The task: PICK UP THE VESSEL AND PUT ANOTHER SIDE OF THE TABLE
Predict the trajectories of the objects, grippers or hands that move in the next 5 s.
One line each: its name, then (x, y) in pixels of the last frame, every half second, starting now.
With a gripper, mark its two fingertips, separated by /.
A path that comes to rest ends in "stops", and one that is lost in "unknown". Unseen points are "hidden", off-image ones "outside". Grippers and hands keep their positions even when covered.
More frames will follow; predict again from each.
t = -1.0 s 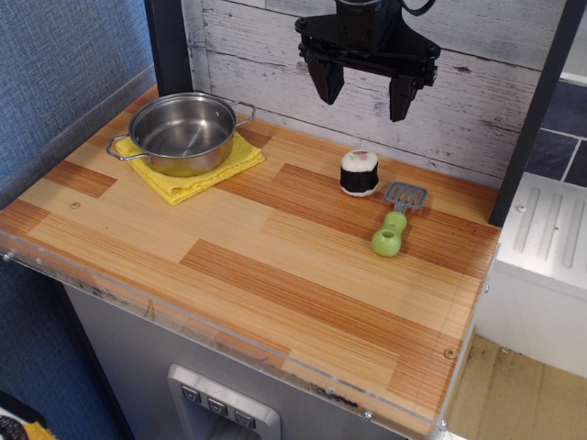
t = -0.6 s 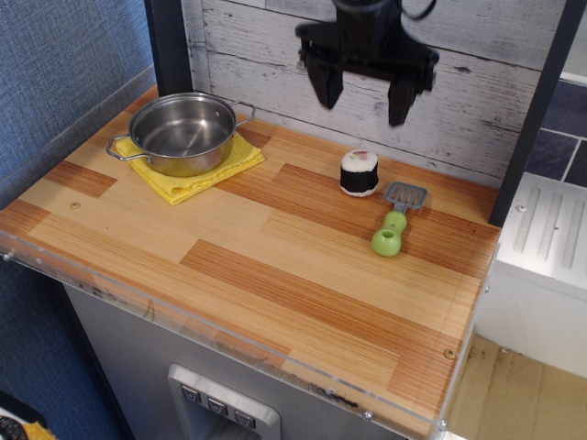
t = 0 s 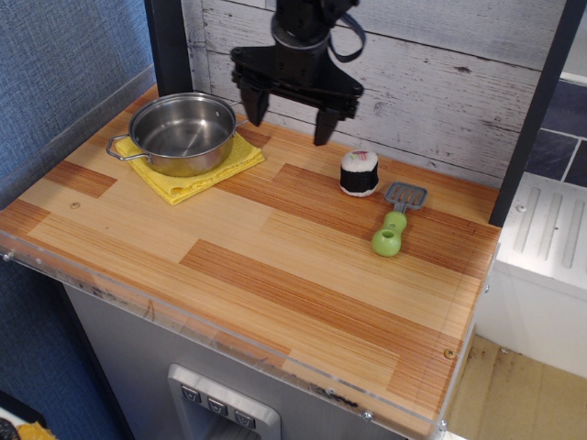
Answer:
steel pot with two handles: (182, 134) (182, 134) (182, 134) (182, 134) (177, 133) (176, 136) (179, 138) (206, 118) (243, 147) (264, 198) (269, 223)
black robot gripper: (256, 125)/(319, 144) (226, 124)/(286, 146) (206, 136)/(262, 161) (194, 138)/(245, 160) (194, 144)/(224, 156) (211, 150)/(225, 157) (217, 152)/(227, 158) (246, 133)/(258, 140) (281, 167)/(293, 175) (300, 223)/(313, 235) (302, 249)/(314, 261)

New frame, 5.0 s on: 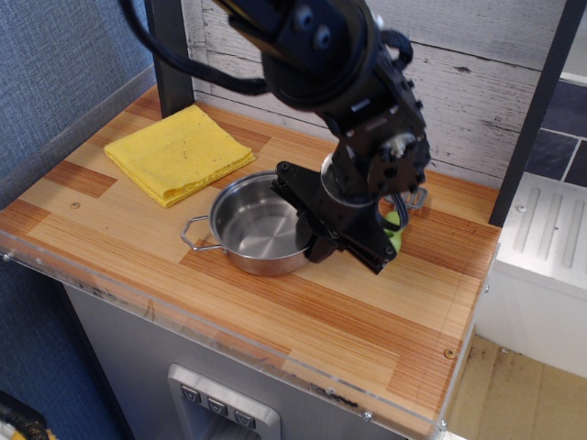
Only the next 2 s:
black robot gripper: (302, 249)/(314, 261) (295, 251)/(315, 269) (277, 244)/(329, 284) (300, 224)/(361, 260) (310, 196)/(377, 224)

